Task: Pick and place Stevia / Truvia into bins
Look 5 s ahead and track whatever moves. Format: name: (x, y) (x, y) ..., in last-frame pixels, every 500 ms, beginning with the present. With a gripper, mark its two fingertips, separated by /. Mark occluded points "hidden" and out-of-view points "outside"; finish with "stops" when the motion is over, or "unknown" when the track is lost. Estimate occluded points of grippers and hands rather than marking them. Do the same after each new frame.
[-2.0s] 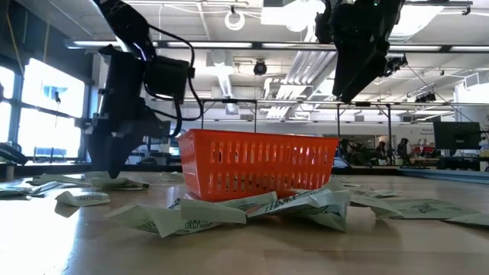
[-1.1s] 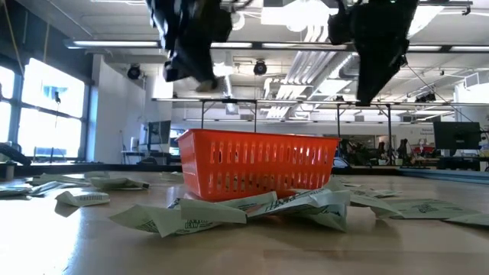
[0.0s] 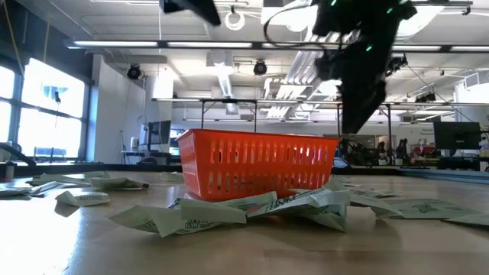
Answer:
green and white sweetener packet: (336, 180) (336, 180) (339, 172) (313, 89) hidden hidden hidden hidden hidden hidden hidden
green and white sweetener packet: (61, 180) (61, 180) (61, 180) (61, 180) (61, 180) (61, 180) (61, 180) (73, 168) (136, 120) (231, 82) hidden
robot's left gripper: (221, 24)/outside (182, 28)/(190, 13) (149, 23)/(152, 15) (142, 65)/(145, 60) (110, 98)/(114, 89) (56, 123)/(58, 116) (44, 166)/(39, 173) (47, 188)/(46, 190) (139, 110)/(139, 109) (223, 114)/(229, 98) (216, 50)/outside
robot's right gripper: (344, 135)/(351, 136) (333, 183)/(341, 177) (331, 175)/(332, 175) (296, 83)/(296, 86) (260, 80)/(263, 104) (267, 86)/(273, 114) (266, 93)/(272, 116) (265, 102)/(272, 120) (282, 102)/(285, 119) (363, 59)/(361, 70) (446, 95)/(419, 111)

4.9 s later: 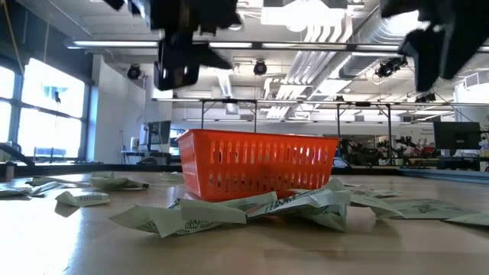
green and white sweetener packet: (374, 193) (372, 192) (370, 191) (368, 189) (366, 165) (292, 93) hidden hidden hidden hidden hidden
green and white sweetener packet: (103, 176) (103, 176) (103, 176) (103, 176) (103, 176) (103, 176) (103, 176) (103, 176) (104, 177) (106, 177) (152, 135)
green and white sweetener packet: (50, 182) (50, 182) (50, 182) (50, 182) (50, 182) (50, 182) (50, 182) (50, 182) (50, 182) (58, 181) (72, 180)
robot's left gripper: (229, 66)/(239, 19) outside outside outside outside (157, 13)/outside (146, 17)/outside (117, 109)/(111, 104) (129, 172)/(116, 176) (113, 187)/(106, 187) (149, 150)/(149, 150)
robot's right gripper: (445, 80)/(421, 95) (391, 147)/(364, 150) (403, 206)/(367, 196) (377, 202)/(368, 201) (371, 161)/(370, 161) (282, 101)/(282, 105) (320, 131)/(318, 129) (396, 174)/(384, 165) (421, 177)/(406, 167) (426, 177)/(412, 167) (421, 175)/(408, 164)

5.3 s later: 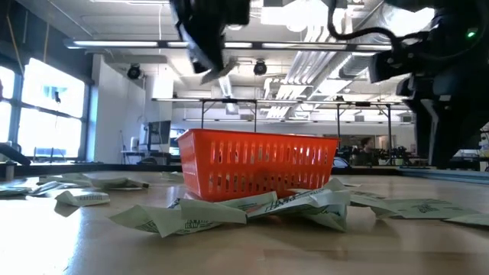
green and white sweetener packet: (219, 73) (244, 121) (260, 142) (260, 142) (260, 142) (260, 142) (260, 142) (260, 142) (260, 142) (260, 142) hidden
green and white sweetener packet: (426, 209) (426, 209) (426, 209) (425, 209) (428, 196) (444, 166) (458, 190) (454, 196) (395, 156) (319, 99) hidden
green and white sweetener packet: (472, 220) (472, 220) (472, 220) (471, 218) (468, 213) (464, 206) (448, 208) stops
robot's left gripper: (227, 72)/(227, 71) (242, 135)/(243, 130) (194, 98)/(196, 75) (152, 83)/(141, 71) (137, 87)/(124, 79) (140, 87)/(128, 81) (134, 88)/(124, 82) (134, 88)/(125, 82) (136, 86)/(128, 80) (139, 52)/(139, 45) (82, 98)/(87, 88)
robot's right gripper: (435, 164)/(421, 154) outside/(485, 152) outside/(469, 146) outside outside (468, 131)/(464, 133) (473, 166)/(436, 168) (453, 206)/(430, 203) (388, 145)/(388, 145) (272, 100)/(272, 102) (263, 71)/(269, 95)

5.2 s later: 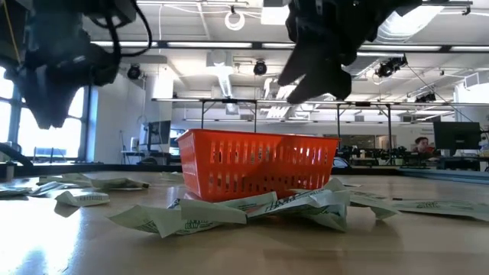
green and white sweetener packet: (73, 180) (81, 177) (88, 174) (96, 171) (196, 119) hidden hidden hidden hidden hidden hidden
green and white sweetener packet: hidden hidden hidden hidden hidden hidden hidden (342, 179) (290, 79) hidden hidden
robot's left gripper: (46, 130)/(60, 127) (85, 158)/(75, 159) (81, 178)/(68, 178) (85, 178)/(85, 178) (214, 74)/(214, 73) (229, 115)/(232, 100) (138, 75)/(129, 49) (54, 60)/(40, 47) (93, 104)/(102, 97) (140, 137)/(151, 132) (167, 150)/(171, 149)
robot's right gripper: (281, 86)/(288, 103) (295, 104)/(304, 118) (300, 109)/(309, 122) (307, 113)/(316, 125) (351, 90)/(356, 98) (367, 117)/(363, 119) (328, 180)/(327, 176) (337, 195)/(337, 195) (267, 80)/(268, 84) (266, 81)/(277, 98) (290, 83)/(301, 93)

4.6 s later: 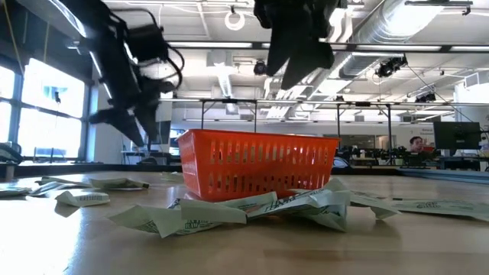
green and white sweetener packet: (172, 176) (172, 176) (172, 176) (170, 176) (163, 168) (167, 82) (226, 48) hidden hidden hidden hidden
green and white sweetener packet: (174, 178) (174, 178) (174, 178) (174, 178) (170, 176) (160, 177) stops
robot's left gripper: (145, 146)/(159, 141) (171, 145)/(173, 146) (161, 168)/(176, 165) (162, 181)/(172, 181) (158, 170)/(159, 171) (172, 94)/(172, 94) (238, 78)/(238, 76) (215, 92)/(233, 50) (148, 55)/(160, 10) (132, 34)/(140, 5) (77, 69)/(83, 55)
robot's right gripper: (270, 78)/(283, 93) (298, 86)/(308, 93) (300, 90)/(308, 92) (299, 90)/(307, 91) (301, 91)/(309, 91) (305, 92)/(310, 91) (331, 98)/(329, 94) (397, 84)/(367, 87) outside/(485, 188) (482, 227)/(461, 221) (313, 81)/(313, 82)

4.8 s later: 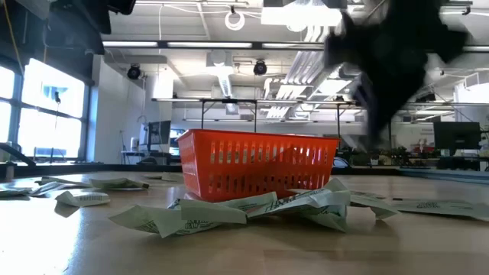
green and white sweetener packet: (444, 209) (444, 209) (444, 209) (444, 209) (444, 209) (444, 209) (444, 209) (436, 207) (372, 146) (286, 85) hidden
robot's left gripper: (102, 53)/(108, 32) (110, 80)/(118, 73) (149, 140)/(150, 138) (156, 179)/(154, 180) (149, 141)/(149, 140) (221, 66)/(224, 52) (182, 96)/(193, 52) (74, 93)/(65, 86) (44, 134)/(47, 132) (52, 157)/(55, 153) (62, 183)/(63, 179)
robot's right gripper: (374, 149)/(373, 150) (265, 94)/(268, 107) (283, 59)/(292, 84) (326, 57)/(334, 82) (354, 66)/(354, 81) (423, 118)/(383, 123) outside/(407, 174) (480, 247)/(435, 226) (400, 133)/(399, 133) (275, 95)/(277, 103) (333, 116)/(330, 122)

